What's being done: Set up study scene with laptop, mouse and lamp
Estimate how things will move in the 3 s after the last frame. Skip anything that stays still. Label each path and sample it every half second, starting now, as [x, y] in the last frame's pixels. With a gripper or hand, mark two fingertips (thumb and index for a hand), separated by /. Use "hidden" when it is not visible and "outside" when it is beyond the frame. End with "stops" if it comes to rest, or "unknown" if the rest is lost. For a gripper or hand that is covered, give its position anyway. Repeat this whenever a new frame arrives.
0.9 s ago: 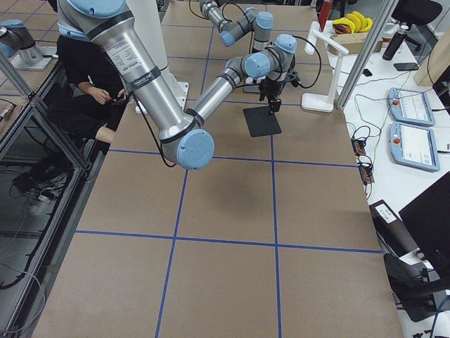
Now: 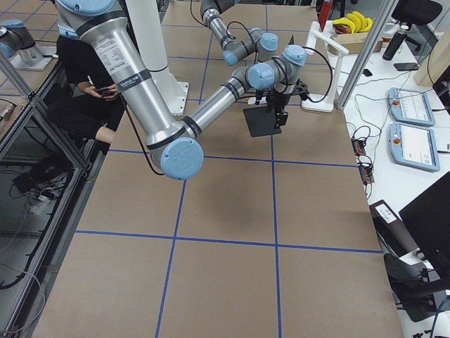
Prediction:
white computer mouse: [258, 101] [258, 106] [259, 111] hidden hidden hidden [259, 111]
human hand on the left: [101, 91]/[101, 97] [102, 95]/[102, 101] [104, 98]/[102, 104] outside outside outside [115, 92]/[108, 108]
human hand on the right: [109, 89]/[105, 97] outside outside outside [120, 94]/[118, 103] stops
robot's left gripper: [256, 98]/[256, 104] [258, 100]/[258, 107] [259, 92]/[259, 101] [258, 55]/[255, 64] [274, 17]/[269, 26] outside outside
robot's right gripper: [268, 113]/[276, 128] [274, 114]/[282, 129] [286, 123]/[295, 139] [282, 146]/[288, 164] [273, 169]/[276, 190] [264, 183]/[264, 205] [262, 185]/[262, 207]

